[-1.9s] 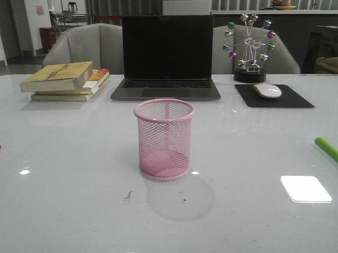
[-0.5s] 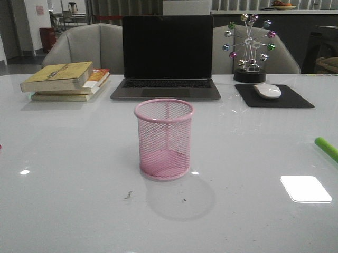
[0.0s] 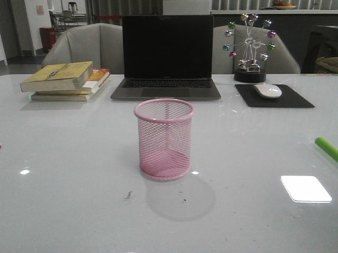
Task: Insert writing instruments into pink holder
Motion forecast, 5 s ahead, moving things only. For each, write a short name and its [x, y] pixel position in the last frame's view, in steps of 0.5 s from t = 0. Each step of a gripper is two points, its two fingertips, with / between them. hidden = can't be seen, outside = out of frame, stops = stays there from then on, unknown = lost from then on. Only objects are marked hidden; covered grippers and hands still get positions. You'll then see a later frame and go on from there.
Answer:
green marker: [330, 151] [330, 151] [330, 151] [330, 151] [330, 151] [331, 152] [332, 144] [294, 116] [199, 79] [158, 96] [160, 124]
robot's right gripper: outside outside outside [333, 135]/outside [315, 149]/outside [319, 155]/outside [323, 158]/outside [284, 68]/[300, 68] [156, 3]/[175, 6] [142, 74]/[158, 72] [140, 49]/[169, 47]

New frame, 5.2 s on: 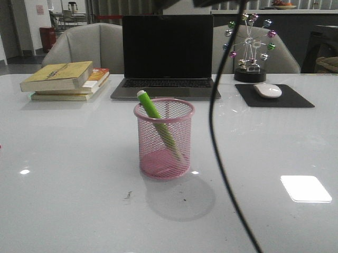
pink marker: [0, 147] [0, 147] [0, 147] [0, 147] [0, 147] hidden hidden hidden [72, 23] [168, 39] [180, 93]
robot's left gripper: outside outside outside outside outside outside outside outside/[3, 127] outside outside [194, 72]/[208, 74]
robot's right gripper: [163, 2]/[195, 2] [296, 14]/[327, 9] outside stops

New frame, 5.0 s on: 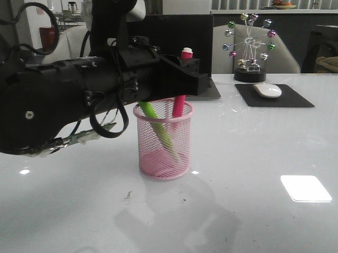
pink marker: [181, 91] [165, 123] [168, 130] stops
robot's left gripper: [194, 71]/[207, 72] [182, 51]/[209, 55] outside outside outside outside outside outside outside outside outside

